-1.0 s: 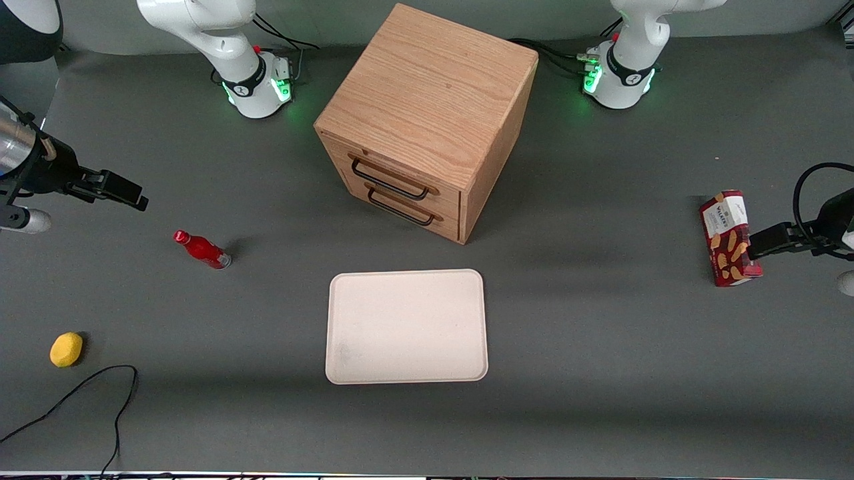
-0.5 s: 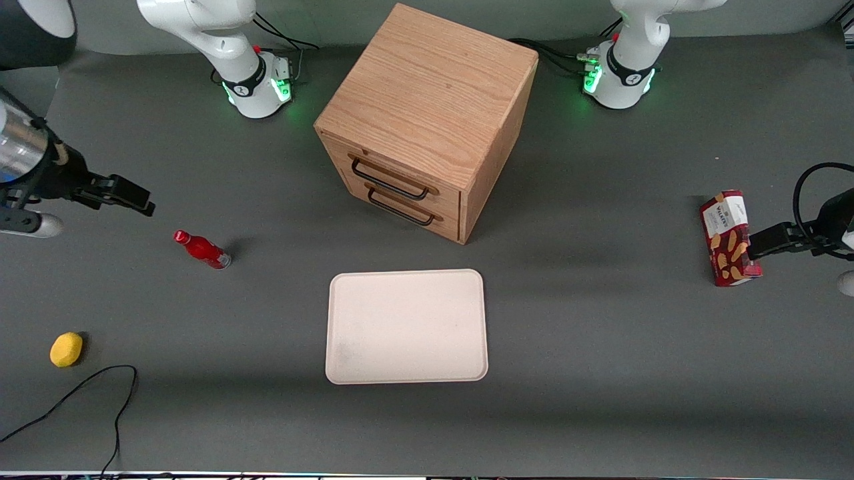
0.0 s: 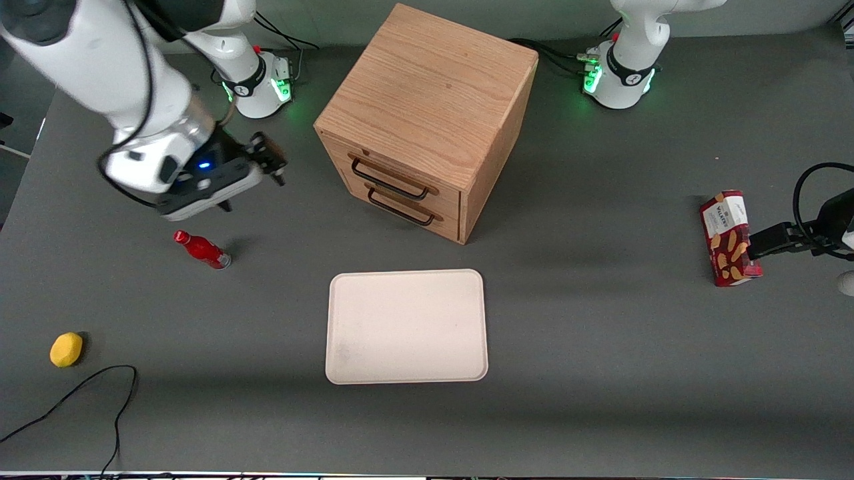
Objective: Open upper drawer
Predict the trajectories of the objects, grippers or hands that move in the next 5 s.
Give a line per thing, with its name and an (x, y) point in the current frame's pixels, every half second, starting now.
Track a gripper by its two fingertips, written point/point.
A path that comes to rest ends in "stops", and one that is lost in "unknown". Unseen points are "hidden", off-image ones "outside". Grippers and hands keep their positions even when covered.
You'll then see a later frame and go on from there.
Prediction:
upper wooden drawer with black handle: (420, 132) (420, 132) (420, 132) (420, 132) (420, 132) (417, 137) (409, 151) (393, 179) (378, 206) (367, 224) (365, 228)
gripper: (230, 207)/(279, 183) (322, 180)/(353, 139) (342, 202)/(364, 162) (366, 210)/(386, 172) (368, 214)/(388, 176) (370, 221)/(390, 184) (359, 243)/(379, 207) (333, 270)/(356, 235) (309, 304)/(338, 270) (292, 319)/(323, 286) (249, 329)/(288, 295)

